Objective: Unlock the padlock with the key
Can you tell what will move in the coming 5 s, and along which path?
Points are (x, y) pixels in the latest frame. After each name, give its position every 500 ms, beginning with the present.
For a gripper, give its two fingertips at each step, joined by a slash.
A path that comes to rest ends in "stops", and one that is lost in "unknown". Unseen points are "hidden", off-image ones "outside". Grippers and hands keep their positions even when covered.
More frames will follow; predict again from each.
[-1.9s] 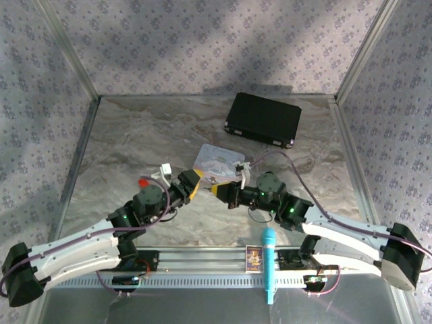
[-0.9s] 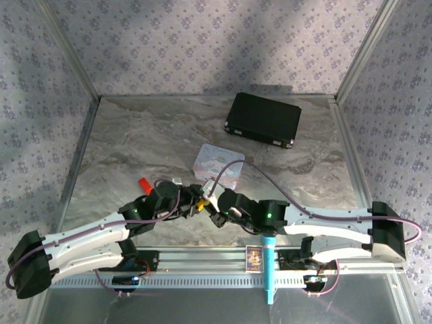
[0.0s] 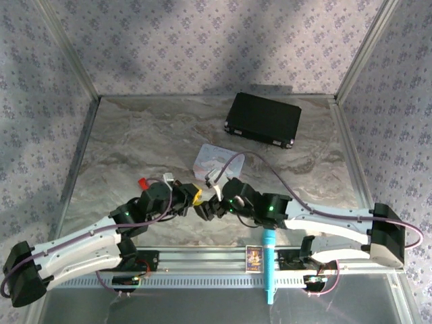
small silver key: hidden (194, 189) (194, 185) (192, 184) (190, 184) (195, 187) (201, 188) (230, 187) (242, 194) (242, 197) (240, 198)
robot's left gripper: (200, 189)/(200, 189) (195, 180)/(195, 180) (195, 175)/(195, 175) (194, 174)/(194, 174) (192, 173)/(192, 173) (189, 177)/(191, 173) (194, 178)/(196, 176) (186, 181)/(197, 174) (203, 189)/(215, 184) (209, 190)/(220, 184) (210, 190)/(217, 188)
robot's right gripper: (197, 203)/(213, 187) (199, 192)/(213, 188) (203, 182)/(209, 184) (193, 185)/(195, 186) (192, 185)/(192, 185) (199, 187)/(199, 187) (201, 189)/(202, 189) (233, 186)/(233, 186) (244, 198)/(244, 198) stops

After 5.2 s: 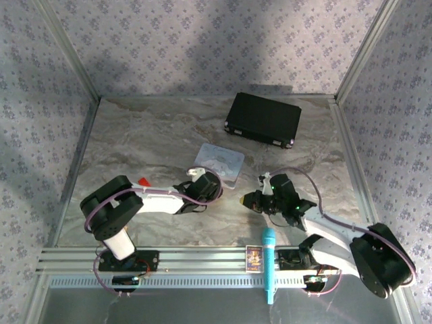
small brass padlock: hidden (219, 194) (217, 194) (221, 184) (223, 178) (224, 178) stops
small silver key: (240, 198) (237, 198) (234, 195) (232, 189) (231, 185) stops
robot's left gripper: (210, 190)/(218, 187) (215, 190)/(217, 189) (215, 188)/(217, 187) (221, 179)/(221, 177) (223, 176)/(223, 175) (224, 176)/(225, 175) stops
robot's right gripper: (241, 201)/(241, 201) (238, 199)/(239, 200) (235, 197)/(235, 197) (232, 192)/(232, 192) (233, 187)/(233, 187) stops

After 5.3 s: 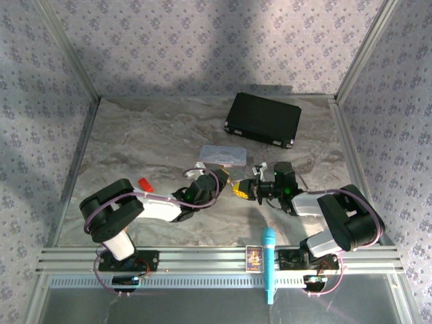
light blue and pink tin box: (223, 163) (224, 164) (225, 164) (226, 165) (227, 169) (229, 173) (229, 173) (229, 174) (228, 174) (228, 174) (224, 175)
small brass padlock: (227, 178) (229, 179) (231, 180) (232, 185) (233, 192) (232, 198) (232, 199) (232, 199) (231, 199) (229, 199) (225, 203)
small silver key: (232, 184) (234, 184) (235, 186) (236, 189) (237, 197) (237, 205) hidden hidden (235, 204) (234, 205) (229, 209)
robot's left gripper: (227, 175)/(227, 174) (229, 177)/(229, 175) (233, 177)/(233, 176) (233, 178)/(233, 176) (233, 192)/(234, 190) (231, 195)/(232, 194) (231, 197)/(232, 195) (231, 197)/(232, 196) (231, 196)/(231, 194) (229, 197)/(230, 195) (227, 201)/(228, 199)
robot's right gripper: (233, 189)/(233, 189) (236, 189)/(236, 189) (238, 186)/(238, 186) (237, 187)/(237, 187) (242, 191)/(249, 194) (244, 204)/(255, 199) (235, 210)/(244, 202) (233, 208)/(240, 201) (235, 203)/(237, 202) (235, 204)/(237, 202) (238, 195)/(251, 194)

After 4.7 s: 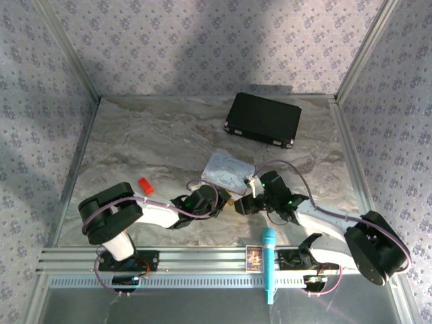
light blue and pink tin box: (227, 174) (220, 175) (213, 177) (208, 176) (207, 176) (207, 176) (208, 176) (212, 175) stops
small brass padlock: (229, 200) (221, 205) (213, 211) (208, 211) hidden hidden hidden hidden hidden (207, 207) hidden
small silver key: (233, 206) (225, 211) (217, 217) (208, 217) hidden hidden hidden hidden hidden (204, 214) hidden
robot's left gripper: (229, 198)/(230, 196) (226, 201)/(227, 200) (214, 204)/(215, 203) (202, 205)/(205, 204) (199, 210)/(204, 211) (201, 209)/(207, 210) (203, 207)/(212, 209) (204, 209)/(218, 210) (176, 196)/(200, 193) (170, 205)/(191, 199) (172, 206)/(192, 199)
robot's right gripper: (234, 204)/(242, 200) (236, 188)/(249, 189) (226, 175)/(239, 176) (222, 174)/(234, 175) (222, 174)/(234, 175) (222, 174)/(234, 174) (224, 172)/(237, 173) (229, 170)/(245, 171) (236, 165)/(255, 164) (209, 206)/(224, 202) (203, 207)/(216, 203)

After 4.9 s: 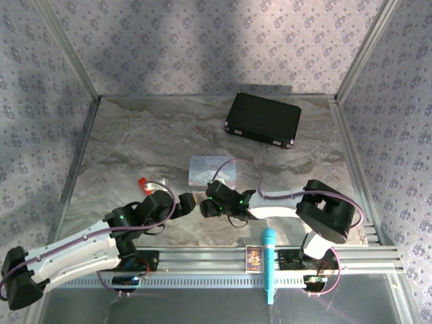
small brass padlock: hidden hidden hidden (225, 209) hidden hidden hidden hidden hidden (239, 190) (241, 195)
robot's left gripper: (172, 206)/(192, 199) (172, 206)/(192, 199) (179, 181)/(203, 186) (204, 179)/(215, 196) (206, 186)/(212, 197) (205, 186)/(211, 196) (205, 186)/(211, 196) (206, 186)/(211, 195) (206, 186)/(211, 195) (202, 186)/(207, 194) (198, 184)/(205, 195)
robot's right gripper: (204, 207)/(218, 203) (206, 206)/(212, 205) (217, 208)/(220, 208) (226, 207)/(227, 207) (226, 201)/(227, 201) (230, 195)/(231, 195) (230, 194)/(231, 195) (229, 192)/(230, 193) (232, 189)/(233, 190) (237, 192)/(238, 193) (237, 195)/(238, 196)

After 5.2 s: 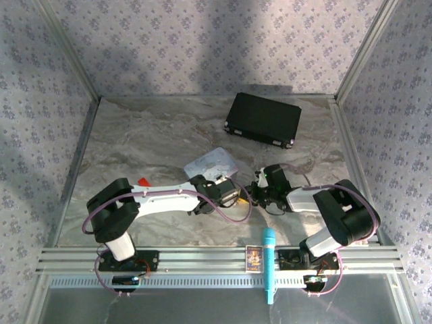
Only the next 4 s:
light blue and pink tin box: (211, 169) (210, 169) (210, 169) (205, 167) (200, 165) stops
robot's left gripper: (196, 182)/(203, 196) (191, 175)/(204, 193) (189, 173)/(205, 189) (178, 174)/(196, 189) (163, 167)/(184, 178) (135, 161)/(162, 160) (110, 166)/(134, 160) (117, 159)/(140, 155) (121, 156)/(144, 153)
robot's right gripper: (239, 197)/(240, 197) (243, 198)/(245, 200) (247, 200)/(253, 202) (255, 196)/(266, 199) (254, 190)/(270, 193) (284, 167)/(306, 173) (303, 170)/(325, 176) (290, 157)/(313, 159) (290, 155)/(313, 157)

